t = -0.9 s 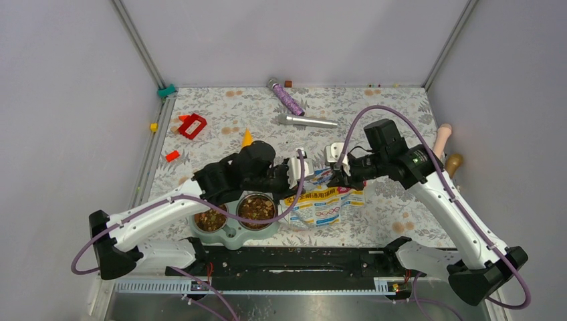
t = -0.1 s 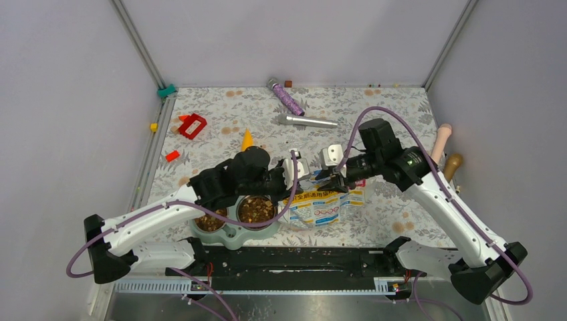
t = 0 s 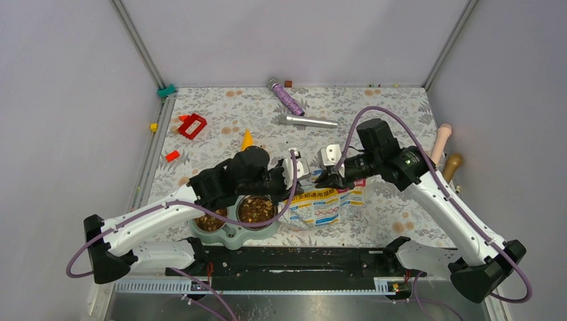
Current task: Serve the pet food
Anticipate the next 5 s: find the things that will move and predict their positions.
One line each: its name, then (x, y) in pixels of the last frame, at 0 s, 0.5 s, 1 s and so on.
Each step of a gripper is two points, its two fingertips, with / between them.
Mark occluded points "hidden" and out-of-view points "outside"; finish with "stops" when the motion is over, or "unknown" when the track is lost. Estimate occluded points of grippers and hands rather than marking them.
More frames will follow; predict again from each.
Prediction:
robot's left gripper: (303, 188)/(304, 191) (291, 189)/(292, 192) stops
robot's right gripper: (316, 186)/(315, 184) (316, 182)/(316, 182) (315, 192)/(312, 179) (301, 187)/(301, 187) (297, 195)/(295, 188) (290, 190)/(290, 190) (304, 192)/(303, 183) (318, 191)/(317, 181) (326, 186)/(325, 180) (334, 184)/(333, 180) (346, 181)/(344, 175)

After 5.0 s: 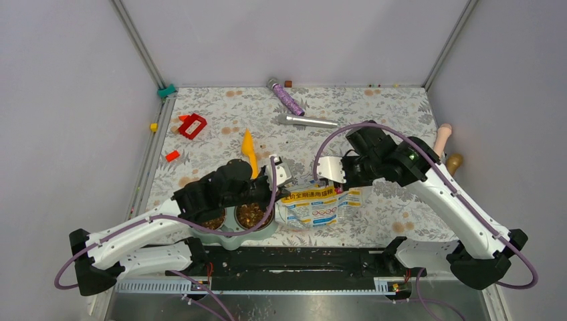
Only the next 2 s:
robot's left gripper: (290, 191)/(290, 192) (290, 191)/(290, 192) (287, 180)/(294, 198) (264, 126)/(291, 144) (184, 139)/(204, 122)
robot's right gripper: (347, 180)/(346, 174) (359, 176)/(358, 169) (369, 180)/(368, 151) (364, 155)/(379, 122) (408, 101)/(438, 110)

